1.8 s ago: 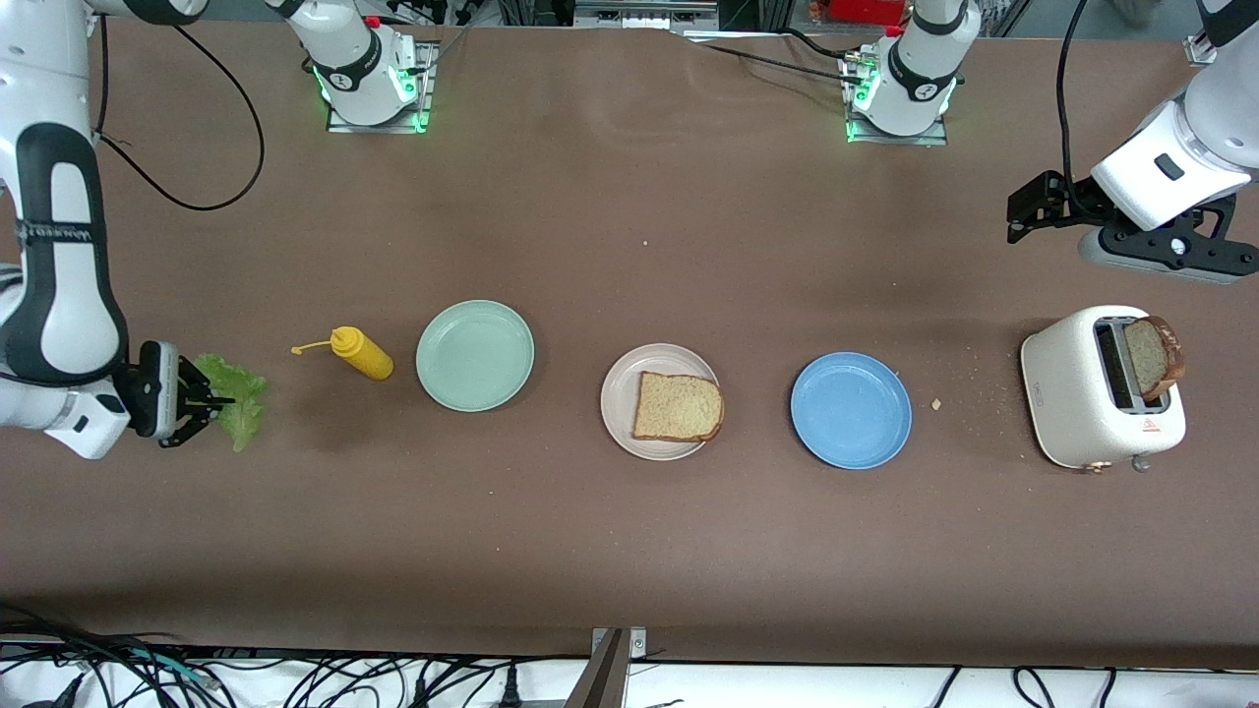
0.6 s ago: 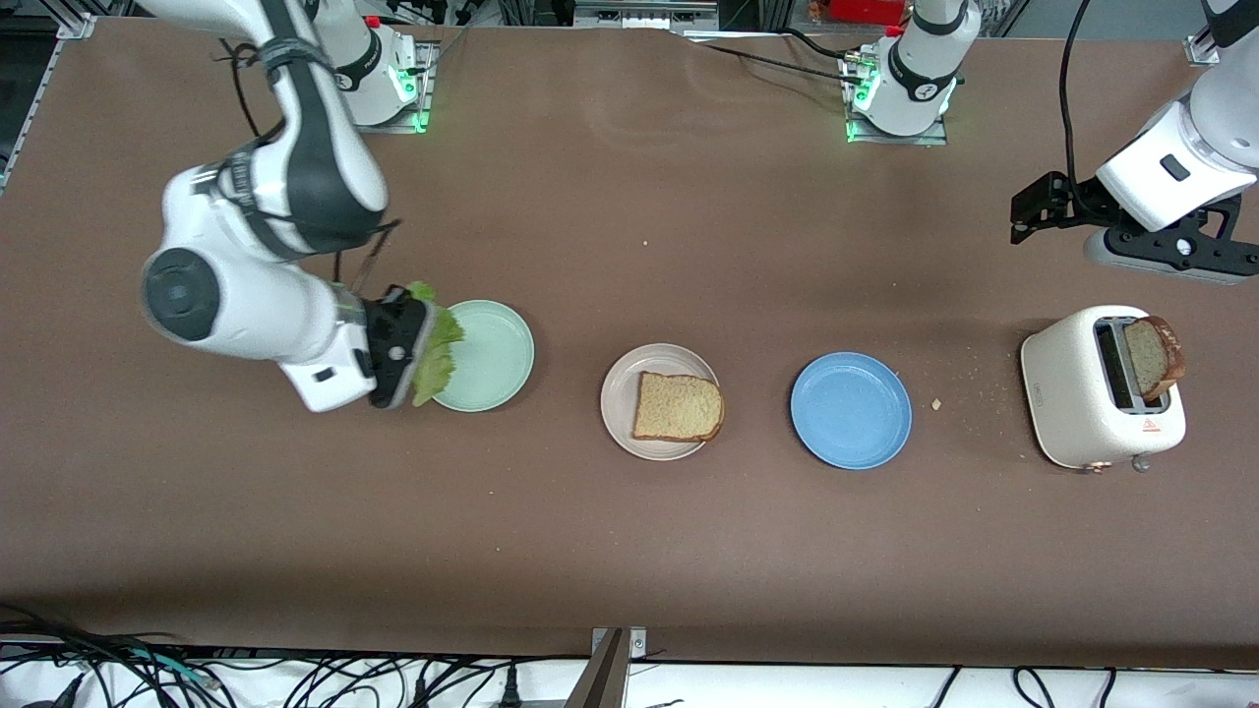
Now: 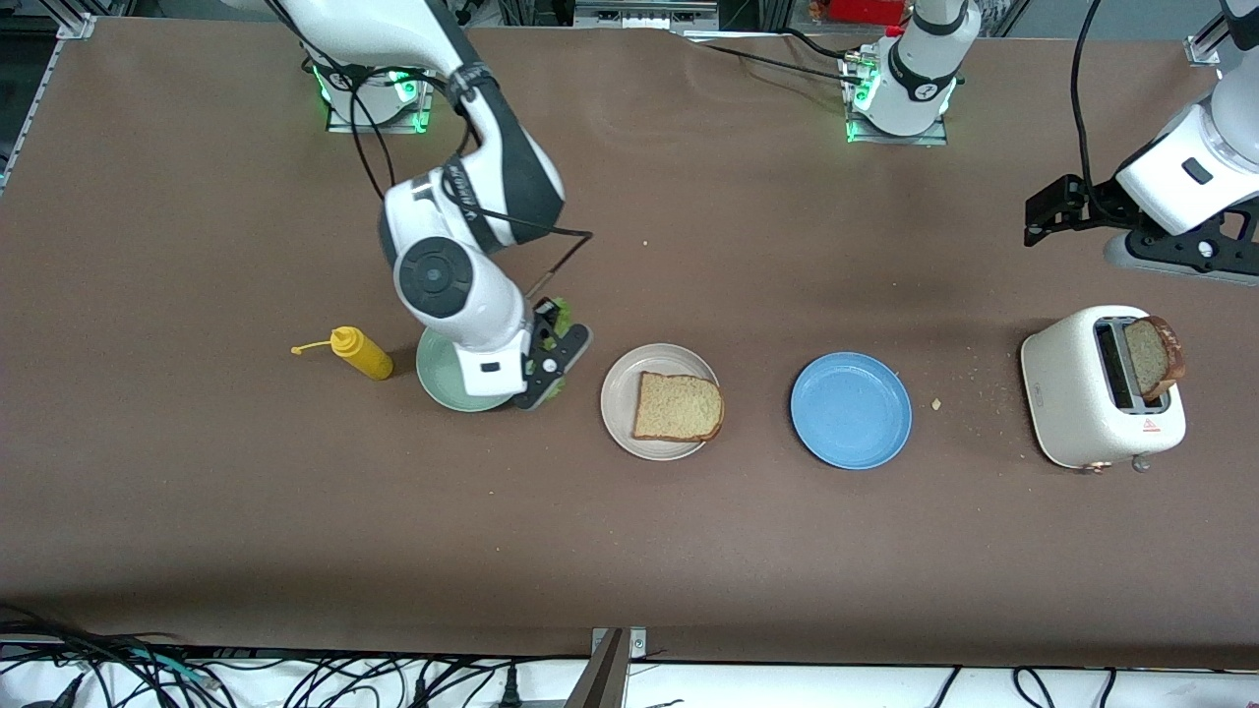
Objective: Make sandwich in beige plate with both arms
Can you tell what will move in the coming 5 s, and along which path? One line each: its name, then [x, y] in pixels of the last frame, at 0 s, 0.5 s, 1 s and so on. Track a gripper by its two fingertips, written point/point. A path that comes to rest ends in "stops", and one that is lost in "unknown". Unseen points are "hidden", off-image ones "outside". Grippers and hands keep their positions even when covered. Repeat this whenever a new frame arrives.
green lettuce leaf: [555, 344] [640, 355] [656, 372] [671, 389] stops
robot's left gripper: [1030, 238]/[1111, 251] [1039, 239]/[1120, 251] [1042, 244]/[1122, 254] [1044, 292]/[1120, 300] [1068, 303]/[1143, 307] [1083, 305]/[1159, 307] [1145, 336]/[1223, 335] [1184, 359]/[1257, 359] [1139, 351]/[1200, 353] [1147, 344]/[1161, 345] [1166, 343]/[1172, 344]
robot's right gripper: [536, 355]/[539, 351] [618, 365]/[622, 363] [659, 380]/[663, 379] [669, 392]/[672, 391] [653, 400]/[681, 392] [629, 410]/[680, 397] [558, 403]/[612, 386] [413, 371]/[476, 354] [265, 363]/[336, 347] [132, 323]/[213, 310] [159, 296]/[241, 283]

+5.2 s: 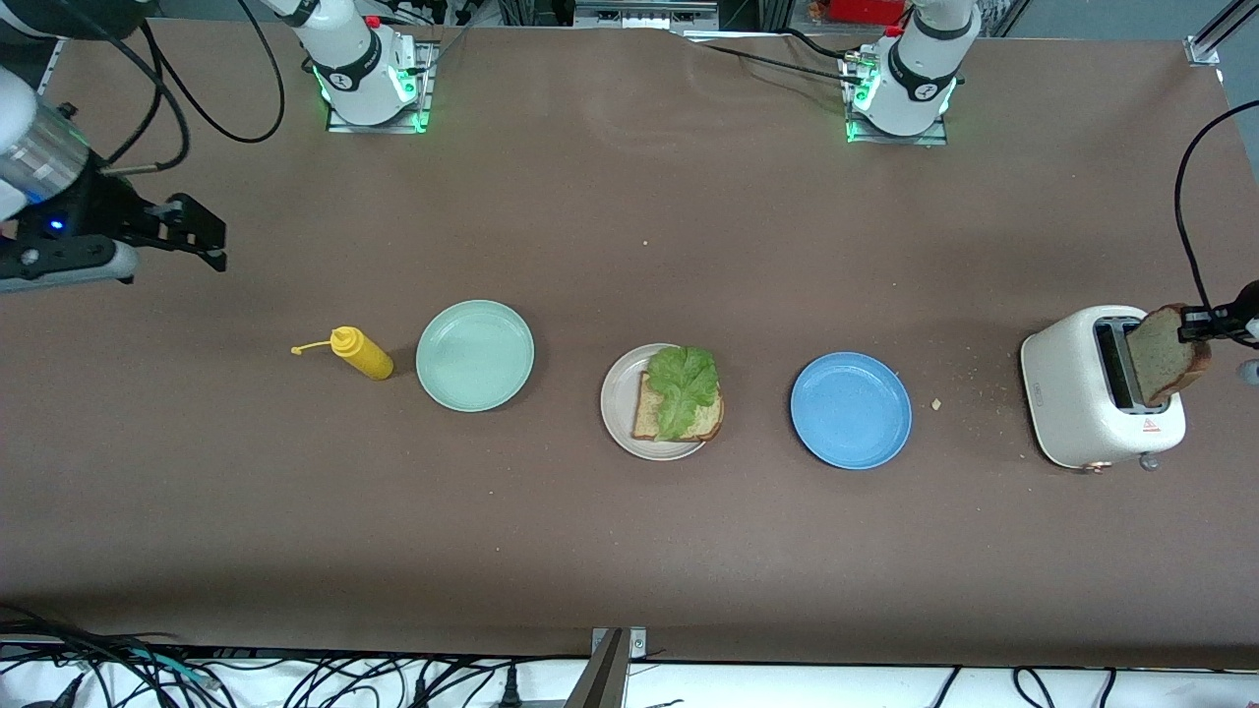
bread slice with brown crust: [1165, 354] [1131, 358] [1007, 360] [883, 362] [910, 378] [821, 376] [702, 374] [673, 384] [665, 401] stops
robot's left gripper: [1183, 334]/[1189, 334] [1154, 331]/[1161, 332] [1012, 337]/[1018, 339] [903, 336]/[907, 339] [933, 354]/[936, 356] [844, 358]/[846, 359] [726, 361]/[728, 362] [695, 370]/[697, 371] [690, 389]/[691, 390] [687, 393]/[699, 409] [699, 400]/[717, 427]
robot's right gripper: [132, 276]/[217, 265] [90, 270]/[175, 265] [83, 272]/[168, 269] [84, 272]/[169, 269] [64, 256]/[154, 252] [83, 260]/[172, 253] [92, 259]/[179, 252] stops

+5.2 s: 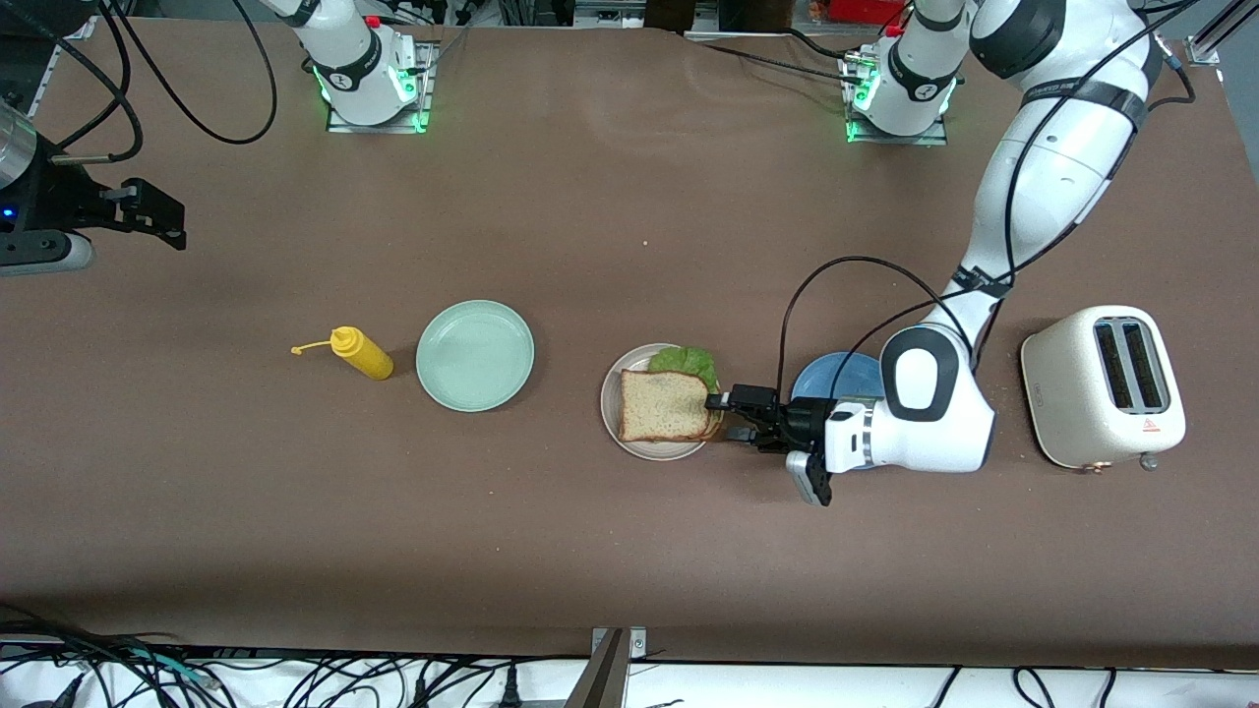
robot's left gripper: [709, 401]/[727, 430] [791, 379]/[823, 411] [911, 352]/[958, 387] [1003, 297]/[1074, 329] [1043, 279]/[1121, 307] [1047, 282]/[1125, 308] [1048, 282]/[1126, 308] [1045, 282]/[1123, 308] [1046, 274]/[1125, 293] [1051, 263]/[1132, 278] [1043, 246]/[1124, 264]
robot's right gripper: [91, 249]/[179, 242] [92, 250]/[179, 243] [103, 251]/[188, 242] [102, 262]/[186, 254] [97, 274]/[182, 266] [93, 274]/[178, 268] [96, 277]/[180, 270] [96, 277]/[181, 270] [99, 277]/[184, 270] [109, 276]/[192, 268] [131, 267]/[212, 255]

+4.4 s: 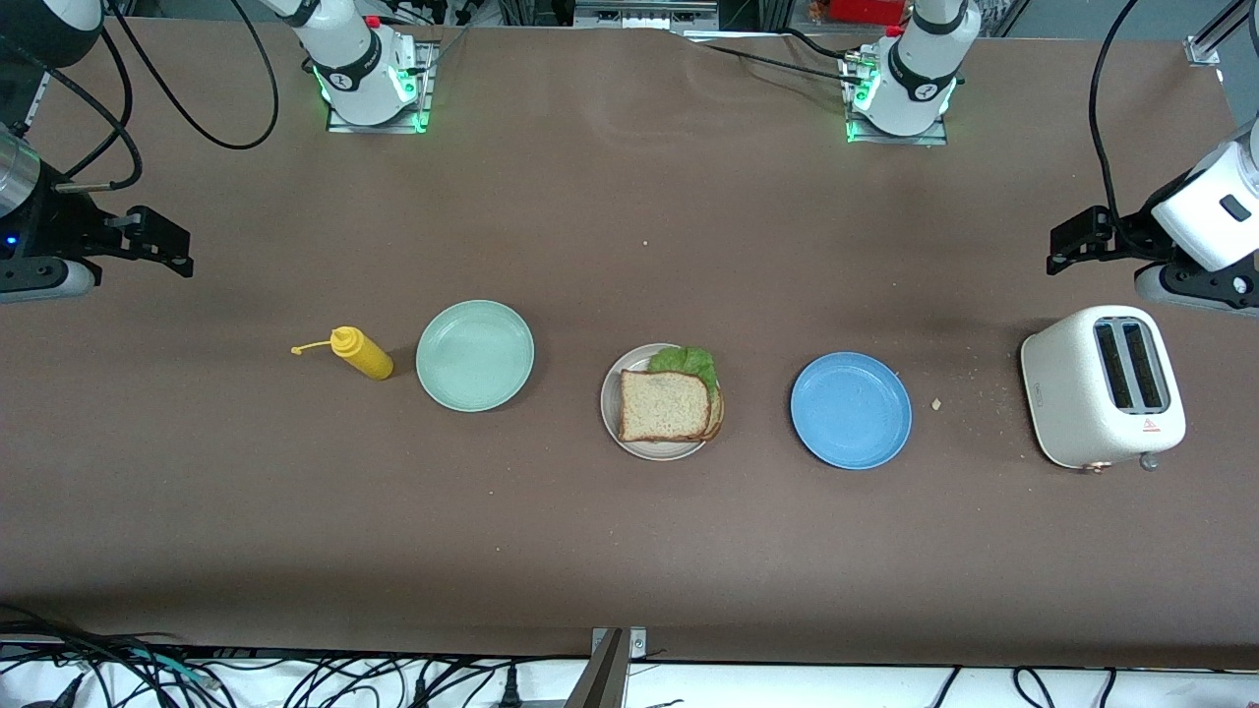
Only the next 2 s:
robot's right gripper: [101, 277]/[185, 270] [128, 267]/[209, 256] [131, 266]/[212, 254] [134, 256]/[214, 245] [130, 249]/[209, 239]

